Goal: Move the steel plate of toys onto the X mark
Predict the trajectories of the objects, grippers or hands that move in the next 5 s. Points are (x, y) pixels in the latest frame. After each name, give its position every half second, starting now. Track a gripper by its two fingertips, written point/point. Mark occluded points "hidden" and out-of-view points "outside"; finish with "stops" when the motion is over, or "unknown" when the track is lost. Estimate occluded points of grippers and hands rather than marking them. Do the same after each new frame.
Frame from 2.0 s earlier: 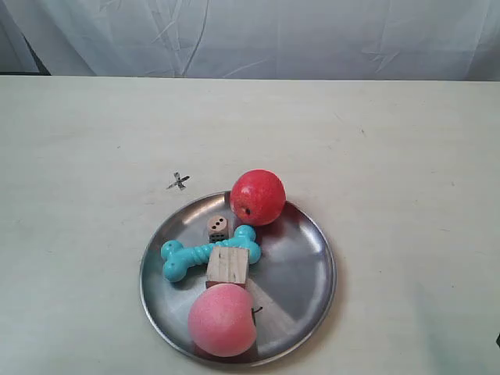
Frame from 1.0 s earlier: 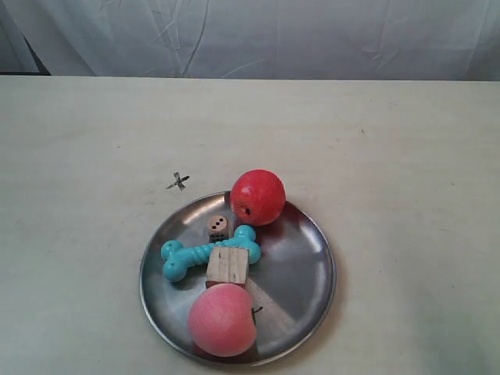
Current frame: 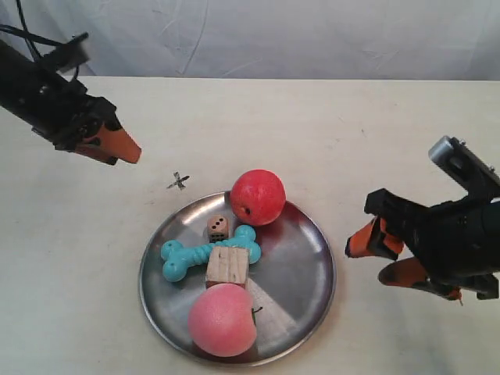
round steel plate of toys: (238, 278) (238, 278) (238, 278) (238, 278) (238, 278) (238, 278) (234, 276) (229, 274) (222, 276) (213, 279) (204, 283)
robot's left gripper: (118, 162)/(138, 159) (159, 210)/(179, 215) (165, 213)/(185, 220) (167, 214)/(187, 222) (172, 219)/(192, 228) (169, 222)/(190, 231) (172, 224)/(194, 234) (168, 225)/(171, 227) (158, 228)/(161, 230) (151, 225)/(154, 227) (133, 239)/(137, 241)
robot's right gripper: (347, 247)/(387, 274) (319, 278)/(357, 304) (323, 299)/(362, 325) (324, 303)/(363, 330) (306, 293)/(344, 320) (300, 302)/(339, 329) (289, 294)/(327, 319) (307, 309)/(311, 312) (296, 306)/(300, 309) (294, 308)/(297, 310) (285, 318)/(288, 320)

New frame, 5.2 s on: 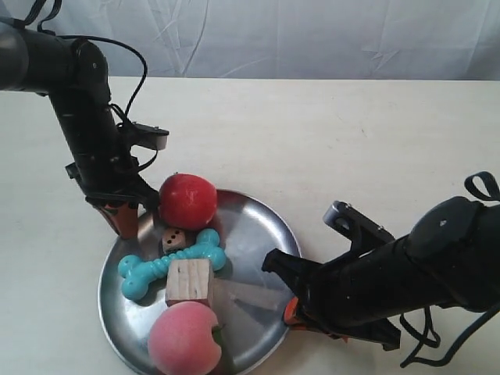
round steel plate of toys: (200, 284) (194, 288) (193, 287) (188, 282) (174, 268) (160, 252) (170, 220) (180, 191) (183, 201) stops
robot's left gripper: (131, 236)/(135, 238) (125, 227)/(128, 229) (131, 236)/(134, 238) (124, 226)/(128, 228) (113, 212)/(116, 214) (94, 204)/(98, 206) (94, 168)/(98, 170) (123, 154)/(126, 155) (125, 161)/(128, 162) (112, 161)/(143, 165) (74, 147)/(88, 149)
robot's right gripper: (283, 321)/(286, 323) (266, 320)/(269, 322) (271, 327)/(275, 329) (265, 322)/(268, 324) (251, 310)/(253, 312) (237, 282)/(239, 284) (222, 247)/(224, 249) (244, 215)/(246, 217) (247, 225)/(248, 227) (232, 213)/(255, 236) (276, 220)/(304, 231)

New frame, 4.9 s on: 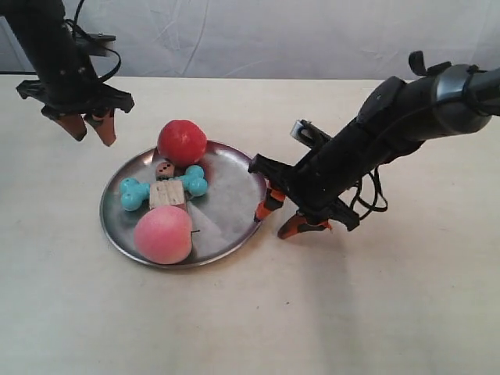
robot's left gripper: (82, 138)/(110, 142) (65, 121)/(65, 121) (2, 115)/(3, 115) outside outside outside outside outside outside outside outside
robot's right gripper: (257, 219)/(285, 234) (358, 182)/(359, 182) (446, 149)/(447, 149) (494, 132)/(494, 132) outside outside stops

